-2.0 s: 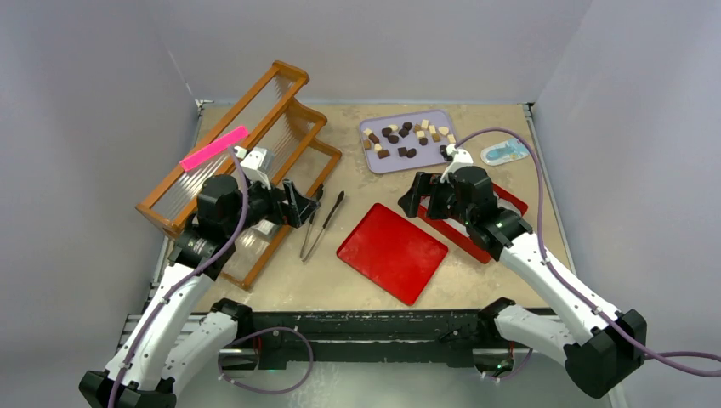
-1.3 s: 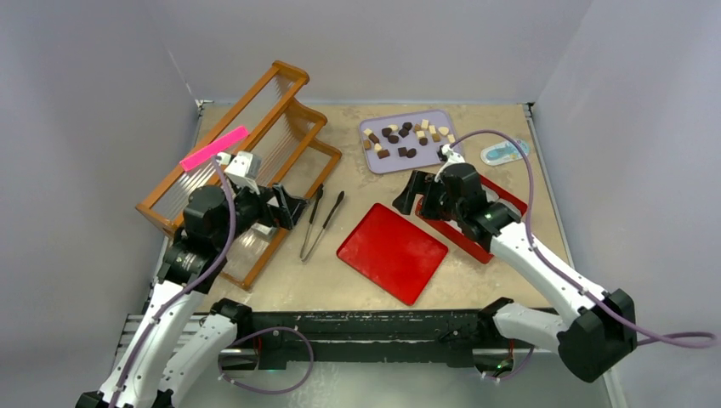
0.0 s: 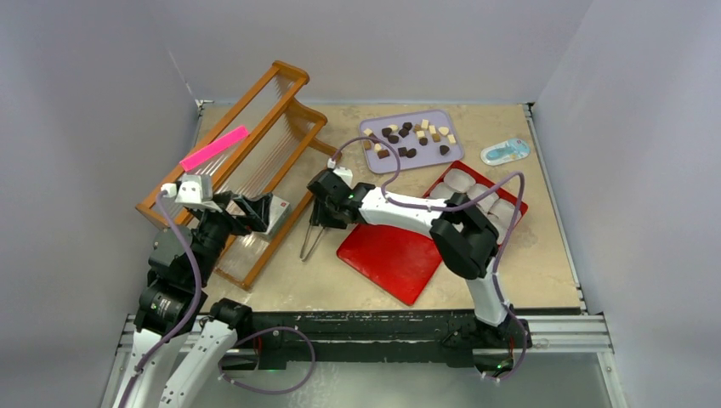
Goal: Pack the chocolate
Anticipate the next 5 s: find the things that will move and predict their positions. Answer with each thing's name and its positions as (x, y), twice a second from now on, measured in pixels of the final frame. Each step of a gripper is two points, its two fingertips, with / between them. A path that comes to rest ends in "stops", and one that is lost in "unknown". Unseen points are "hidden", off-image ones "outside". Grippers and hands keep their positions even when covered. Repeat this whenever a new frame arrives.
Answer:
metal tongs with black tips: (320, 224) (320, 224) (330, 222) (329, 222) (329, 222) (329, 222) (329, 222) (330, 221) (335, 219) (344, 214) (340, 214)
robot's left gripper: (232, 190)/(269, 192) (228, 192)/(265, 192) (226, 193)/(264, 192) (225, 193)/(262, 192) (222, 195)/(260, 193) (222, 195)/(260, 193) (222, 195)/(260, 193) (222, 195)/(259, 193) (223, 195)/(260, 193) (234, 194)/(266, 190) (289, 183)/(314, 179)
robot's right gripper: (315, 222)/(328, 224) (323, 228)/(329, 228) (333, 219)/(345, 218) (323, 220)/(346, 219) (314, 218)/(337, 219) (321, 224)/(342, 225) (321, 226)/(341, 228) (324, 227)/(337, 228) (335, 228)/(344, 227) (338, 217)/(347, 214) (333, 225)/(341, 219)

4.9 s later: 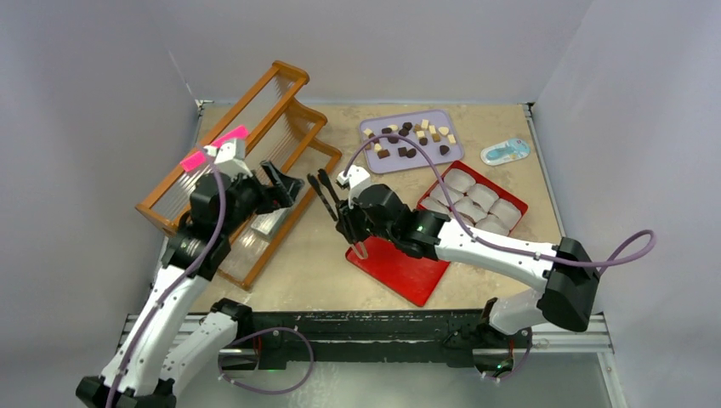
metal tongs with black tips: (339, 214) (342, 215) (345, 217) (348, 211) (372, 189) (391, 171) (395, 162) (397, 162) (398, 162) stops
robot's left gripper: (274, 186)/(301, 181) (298, 189)/(320, 184) (295, 196)/(317, 191) (294, 197)/(317, 193) (280, 182)/(310, 189) (269, 183)/(301, 192) stops
robot's right gripper: (337, 226)/(345, 220) (336, 222)/(344, 216) (342, 221)/(350, 214) (341, 219)/(349, 213) (375, 189)/(385, 184) (395, 173)/(404, 169) (390, 168)/(401, 164) (394, 169)/(404, 165) (395, 168)/(405, 165) (395, 168)/(402, 166) (398, 163)/(405, 161)

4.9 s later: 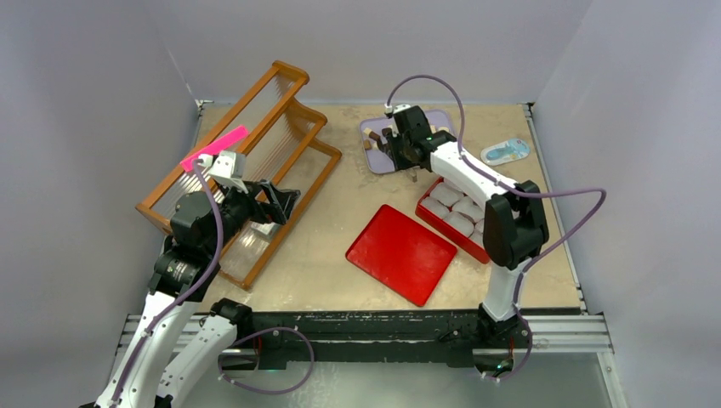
metal tongs with black tips: (400, 159) (423, 167) (456, 181) (461, 185) (462, 182) (453, 164) (445, 146) (446, 145) (449, 150) stops
brown rectangular chocolate: (385, 149) hidden hidden hidden hidden hidden (454, 179) stops
robot's right gripper: (397, 163)/(404, 161) (421, 171)/(428, 170) (457, 185)/(465, 186) (458, 188)/(470, 189) (458, 187)/(470, 189) (451, 166)/(463, 167) (440, 158)/(451, 156) (445, 151)/(456, 149) (447, 159)/(458, 157) (447, 158)/(454, 157) (449, 154)/(455, 153)

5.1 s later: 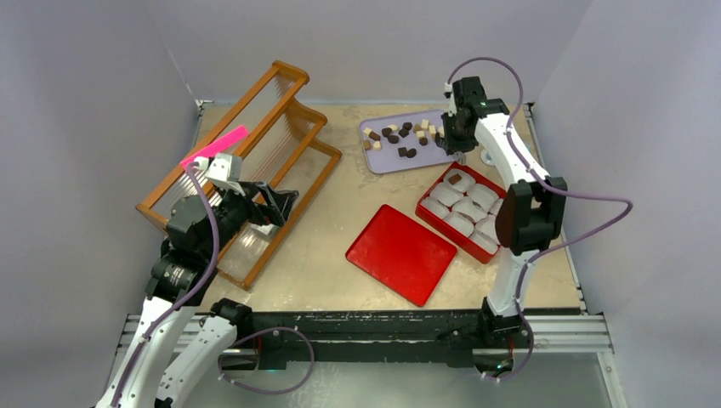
metal tongs with black tips: (452, 147) (461, 159) (475, 183) (480, 197) (478, 200) (478, 200) (475, 186) (464, 149) (457, 145) stops
dark round chocolate: (443, 143) (449, 144) hidden hidden hidden hidden (481, 195) stops
robot's right gripper: (450, 153)/(456, 152) (459, 162)/(465, 162) (475, 183)/(482, 184) (479, 198)/(486, 199) (477, 203)/(484, 205) (476, 203)/(486, 206) (473, 190)/(483, 193) (460, 156)/(470, 157) (454, 152)/(464, 150) (455, 147)/(465, 145) (454, 155)/(462, 153)

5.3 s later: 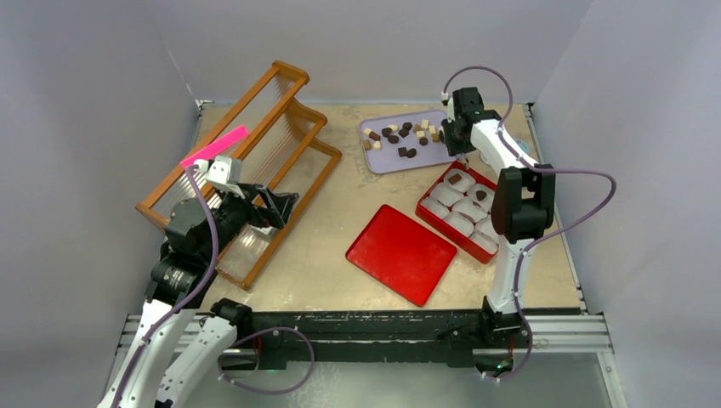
metal tongs with black tips: (455, 148) (456, 147) (466, 154) (480, 171) (490, 198) (491, 209) (492, 214) (493, 215) (488, 203) (452, 173) (420, 159)
robot's right gripper: (454, 154)/(461, 152) (454, 154)/(460, 153) (462, 151)/(469, 151) (484, 174)/(490, 175) (496, 196)/(503, 198) (495, 211)/(501, 212) (496, 213)/(503, 215) (497, 215)/(507, 218) (494, 202)/(504, 205) (451, 165)/(461, 165) (415, 169)/(426, 166)

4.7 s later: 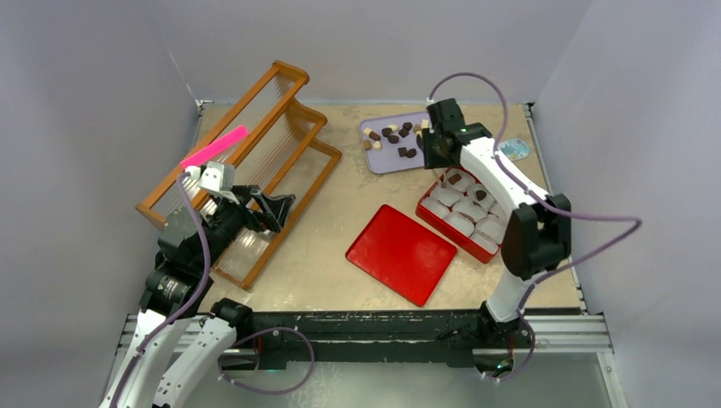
metal tongs with black tips: (430, 159) (414, 159) (411, 160) (411, 161) (414, 159) (429, 167) (442, 188) (448, 199) stops
dark square chocolate: (402, 151) (402, 151) (402, 151) (402, 151) (402, 147) (417, 154) hidden hidden hidden hidden (437, 196)
robot's right gripper: (430, 165)/(441, 164) (413, 164)/(424, 161) (409, 165)/(420, 162) (409, 167)/(416, 165) (412, 165)/(419, 163) (426, 171)/(433, 170) (444, 193)/(452, 192) (449, 201)/(456, 201) (448, 204)/(456, 204) (447, 204)/(458, 205) (449, 187)/(460, 188)

